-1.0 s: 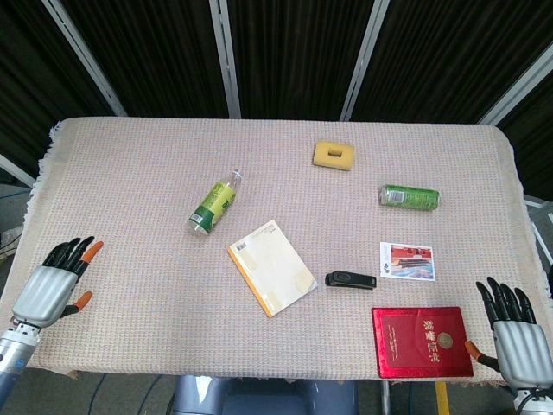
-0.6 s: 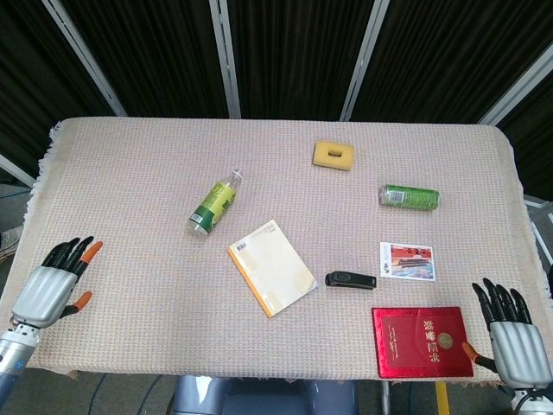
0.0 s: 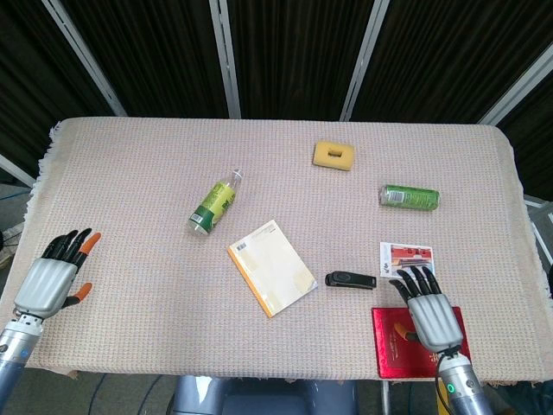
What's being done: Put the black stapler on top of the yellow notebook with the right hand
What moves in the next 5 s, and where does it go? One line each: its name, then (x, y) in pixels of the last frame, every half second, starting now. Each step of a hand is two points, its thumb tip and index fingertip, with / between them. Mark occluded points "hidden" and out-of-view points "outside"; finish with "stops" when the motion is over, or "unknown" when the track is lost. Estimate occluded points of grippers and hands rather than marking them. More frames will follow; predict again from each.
black stapler: (351, 280) (351, 280) (351, 280) (350, 280) (348, 279) (356, 271) (346, 269) (299, 284) (265, 286) (257, 278) (261, 272)
right robot hand: (396, 325)/(391, 281) (383, 309)/(377, 266) (370, 298)/(363, 258) (364, 293)/(361, 267) (361, 287)/(359, 269) (366, 279)/(368, 264) (356, 278)/(359, 263) (310, 293)/(313, 277) (276, 293)/(278, 276) (267, 284)/(269, 269) (270, 277)/(272, 262)

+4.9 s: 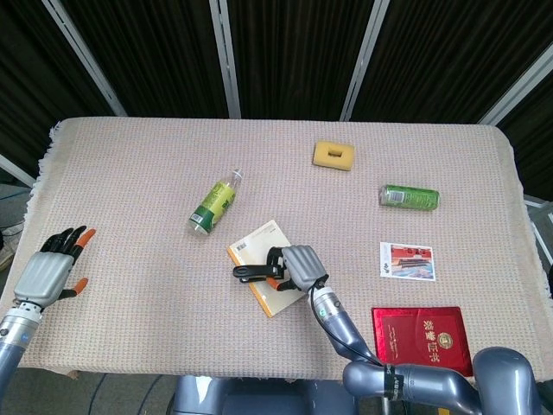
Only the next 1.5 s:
black stapler: (258, 273) (271, 266) (278, 272) (278, 273)
right robot hand: (268, 278)/(270, 264) (281, 272)/(283, 257) (288, 280)/(282, 236) (306, 281)/(299, 232)

